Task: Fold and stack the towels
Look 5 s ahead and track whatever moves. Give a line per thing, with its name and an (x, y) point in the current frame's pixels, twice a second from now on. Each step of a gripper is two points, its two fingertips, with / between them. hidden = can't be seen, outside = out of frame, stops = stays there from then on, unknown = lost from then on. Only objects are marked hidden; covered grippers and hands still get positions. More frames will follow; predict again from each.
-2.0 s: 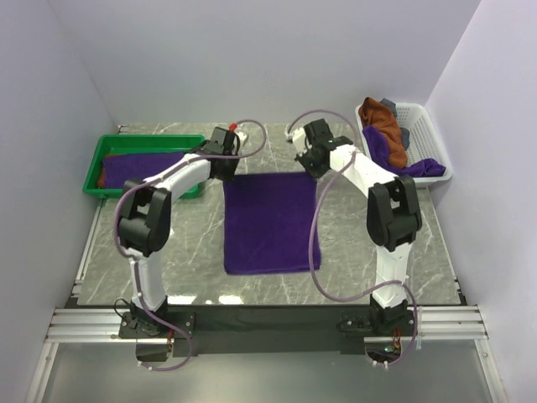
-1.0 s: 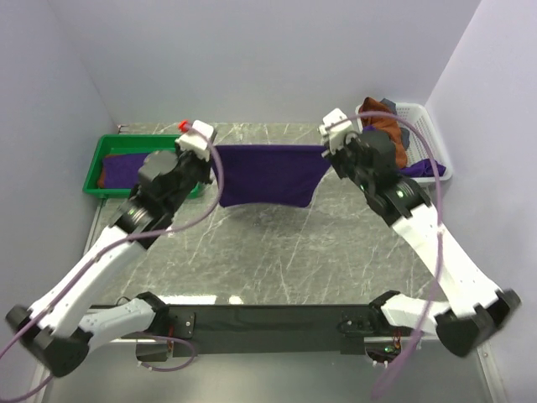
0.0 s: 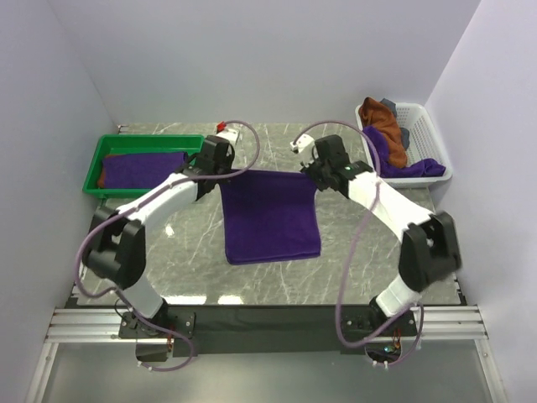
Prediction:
purple towel: (270, 217) (265, 207) (265, 213) (266, 224) (266, 227) stops
robot's left gripper: (222, 171)/(222, 171) (223, 160)/(223, 160) (218, 173)/(218, 173) (220, 204)/(220, 204) (220, 217)/(220, 217) (221, 232)/(221, 232) (221, 235)/(221, 235) (221, 232)/(221, 232) (211, 240)/(228, 239) (228, 228)/(236, 227) (223, 250)/(231, 248)
robot's right gripper: (317, 178)/(317, 178) (314, 169)/(314, 169) (314, 185)/(314, 185) (315, 207)/(315, 207) (314, 217)/(314, 217) (314, 231)/(314, 231) (315, 231)/(315, 231) (316, 229)/(316, 229) (309, 244)/(320, 235) (297, 225)/(309, 222) (303, 242)/(313, 243)

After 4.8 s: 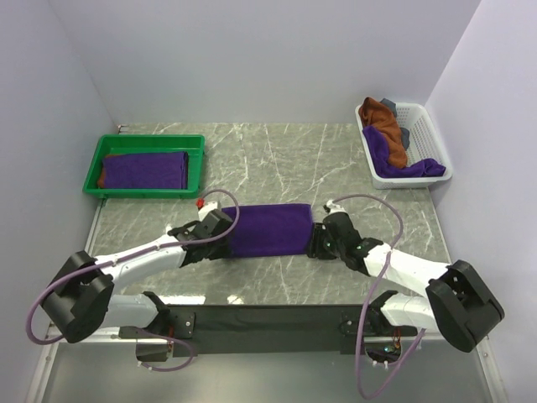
purple towel: (267, 231) (267, 231) (267, 231) (267, 231) (267, 231) (268, 232) (270, 233) (270, 233) (269, 220) stops
robot's left gripper: (225, 251)/(230, 250) (213, 249)/(230, 240) (218, 257)/(229, 250) (221, 257)/(227, 254) (221, 257)/(226, 254) (221, 257)/(225, 255) (223, 253)/(223, 253) (222, 239)/(222, 239) (218, 191)/(218, 191) (216, 174)/(216, 174) (216, 185)/(216, 185)
robot's right gripper: (304, 249)/(314, 250) (309, 227)/(323, 233) (317, 243)/(327, 250) (313, 240)/(321, 247) (312, 243)/(321, 250) (312, 247)/(316, 250) (318, 250)/(318, 250) (319, 232)/(319, 232) (320, 189)/(320, 189) (312, 166)/(312, 166) (311, 173)/(311, 173)

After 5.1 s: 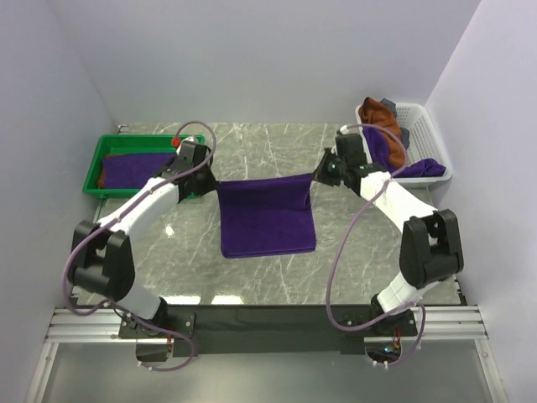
purple towel: (267, 217) (267, 222) (267, 227) (268, 232) stops
robot's left gripper: (216, 186)/(216, 186) (216, 220)/(216, 220) (220, 235)/(220, 235) (219, 254)/(219, 254) (213, 258)/(229, 249) (222, 236)/(228, 232) (222, 249)/(225, 247) (220, 223)/(231, 217) (222, 220)/(235, 213) (181, 197)/(205, 183) (153, 228)/(174, 209)
robot's right gripper: (312, 177)/(312, 177) (316, 204)/(316, 204) (318, 214)/(318, 214) (318, 242)/(318, 242) (313, 244)/(324, 249) (306, 227)/(313, 229) (305, 243)/(311, 247) (298, 203)/(303, 205) (299, 204)/(304, 207) (245, 215)/(265, 204) (221, 264)/(232, 248)

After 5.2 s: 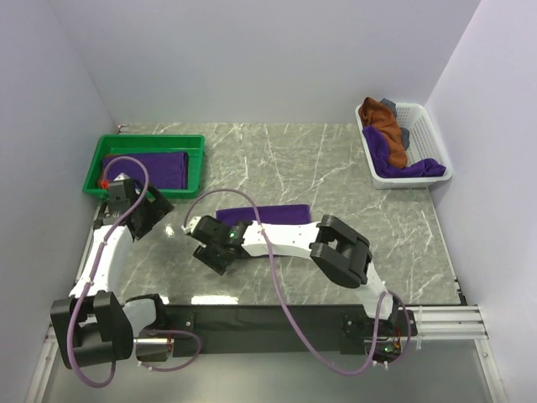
purple towel: (265, 232) (263, 232) (260, 233) (258, 233) (251, 230) (237, 211) (209, 176) (181, 158) (172, 153) (161, 160) (158, 165)
robot's left gripper: (152, 226)/(173, 208) (161, 230)/(180, 211) (196, 242)/(213, 224) (212, 245)/(227, 227) (221, 236)/(221, 236) (213, 181)/(213, 181) (181, 151)/(181, 151) (149, 138)/(149, 138) (140, 134)/(140, 134) (129, 137)/(129, 137) (128, 146)/(128, 146)
robot's right gripper: (218, 268)/(229, 252) (223, 253)/(223, 253) (227, 246)/(227, 246) (219, 244)/(219, 244) (219, 248)/(222, 246) (234, 254)/(255, 235) (243, 267)/(262, 248) (240, 271)/(259, 252) stops

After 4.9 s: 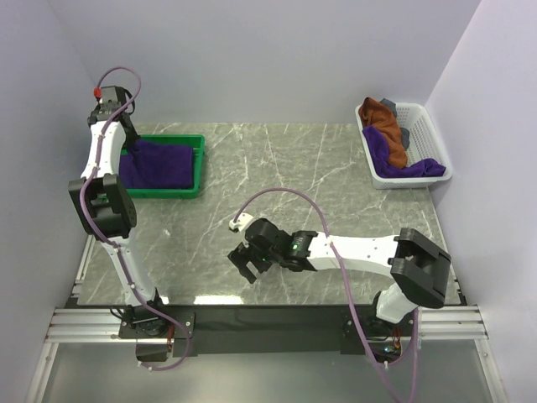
purple towel: (158, 165) (157, 164) (152, 163) (149, 165) (149, 167) (149, 167) (148, 167) (148, 167) (145, 167) stops
robot's left gripper: (128, 147)/(128, 147) (127, 141)/(127, 141) (118, 143)/(118, 143) (114, 150)/(126, 147) (102, 162)/(122, 157) (137, 151)/(156, 143) (134, 163)/(151, 158) (124, 169)/(139, 166) (119, 171)/(132, 168) (98, 179)/(112, 175) (83, 175)/(98, 168)

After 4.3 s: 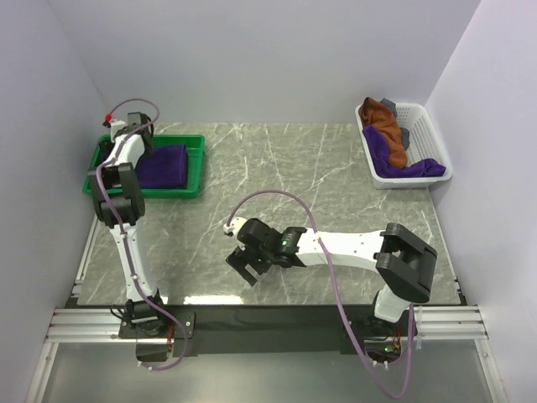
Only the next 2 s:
robot's left gripper: (105, 175)/(119, 171) (90, 178)/(105, 173) (93, 182)/(111, 171) (114, 193)/(141, 176) (108, 230)/(137, 213)
robot's right gripper: (244, 277)/(261, 256) (244, 276)/(261, 255) (248, 259)/(267, 239) (321, 208)/(352, 209) (364, 217)/(392, 224)

